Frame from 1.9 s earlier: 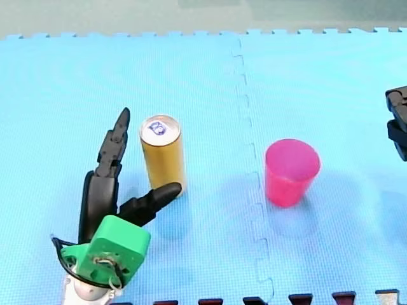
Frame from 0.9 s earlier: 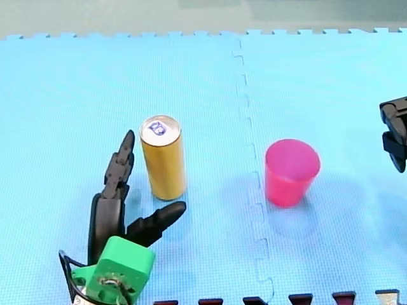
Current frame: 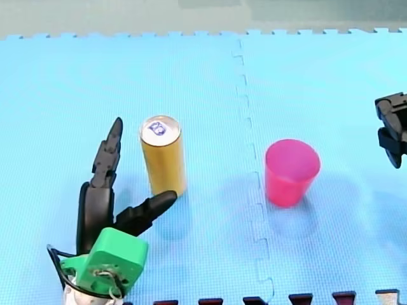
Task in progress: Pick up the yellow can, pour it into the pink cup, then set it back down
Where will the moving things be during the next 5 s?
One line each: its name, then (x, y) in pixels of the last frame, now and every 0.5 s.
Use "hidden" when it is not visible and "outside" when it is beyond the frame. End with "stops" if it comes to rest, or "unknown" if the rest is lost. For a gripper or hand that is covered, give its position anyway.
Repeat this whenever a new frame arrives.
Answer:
yellow can: (163, 157) (163, 157) (163, 157) (171, 154) (180, 153) (181, 153) (176, 151) (174, 151) (180, 145) (194, 132) (196, 136)
robot's left hand: (145, 162) (153, 150) (160, 144) (180, 136) (187, 130) (189, 130) (184, 129) (184, 129) (188, 126) (205, 104) (207, 109)

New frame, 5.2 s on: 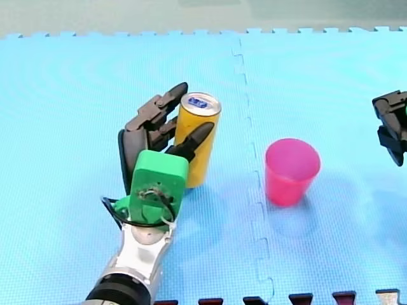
yellow can: (195, 140) (194, 145) (194, 147) (194, 149) (191, 152) (191, 154) (190, 161) (192, 164) (193, 166) stops
robot's left hand: (206, 116) (204, 121) (204, 124) (206, 126) (202, 129) (202, 130) (195, 128) (184, 127) (185, 127) (181, 149) (148, 174)
robot's right hand: (379, 146) (380, 148) (381, 149) (383, 148) (384, 148) (385, 148) (386, 147) (387, 146) (387, 145) (383, 144) (380, 141)

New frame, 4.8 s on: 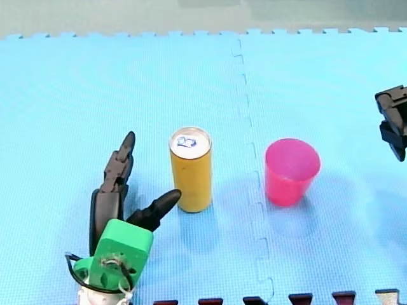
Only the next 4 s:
yellow can: (191, 169) (191, 169) (191, 169) (192, 169) (200, 165) (201, 169) stops
robot's left hand: (154, 170) (145, 177) (145, 181) (158, 164) (176, 145) (195, 155) (202, 167) (180, 170) (153, 160)

